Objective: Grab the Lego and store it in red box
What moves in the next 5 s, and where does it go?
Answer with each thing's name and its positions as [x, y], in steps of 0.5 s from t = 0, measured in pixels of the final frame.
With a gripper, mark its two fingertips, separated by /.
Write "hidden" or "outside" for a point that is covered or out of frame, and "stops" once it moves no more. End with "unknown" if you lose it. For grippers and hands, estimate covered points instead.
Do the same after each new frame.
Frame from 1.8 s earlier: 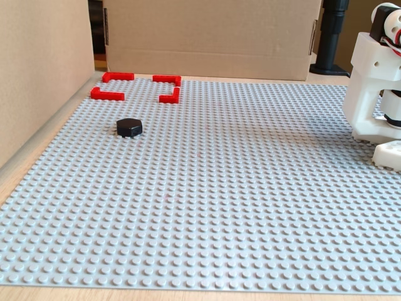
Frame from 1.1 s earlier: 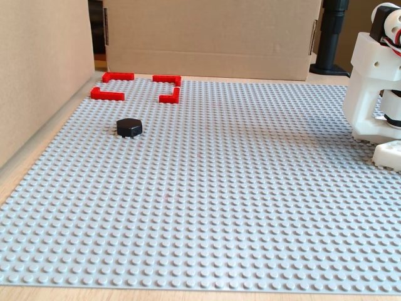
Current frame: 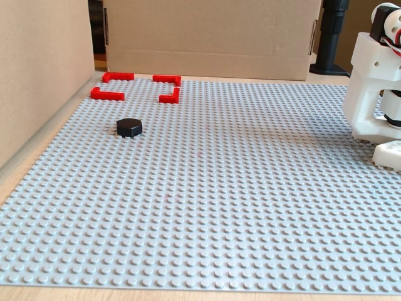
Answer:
white robot gripper: outside outside outside outside outside [142, 50]/[146, 46] [136, 81]/[141, 74] [130, 112]/[136, 102] [127, 121]/[133, 110] [124, 129]/[130, 118] [120, 138]/[127, 126]

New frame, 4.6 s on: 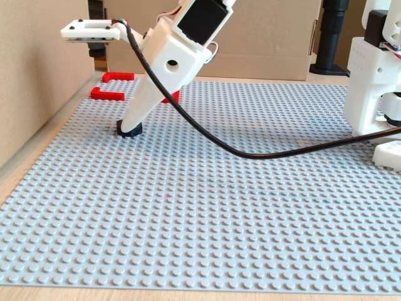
black hexagonal Lego piece: [129, 127] [129, 129] [128, 131] [128, 131] hidden hidden hidden [145, 60] [146, 61] [150, 64] [153, 72]
white robot gripper: [123, 131]/[130, 119] [121, 138]/[127, 127] [123, 140]/[127, 129] [122, 140]/[127, 129] outside outside outside [136, 63]/[145, 60] [137, 64]/[146, 61] [140, 67]/[150, 63] outside

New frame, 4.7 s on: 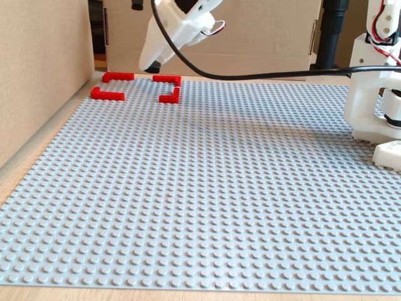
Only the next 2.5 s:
black hexagonal Lego piece: [151, 65] [154, 76] [156, 86] [158, 93] stops

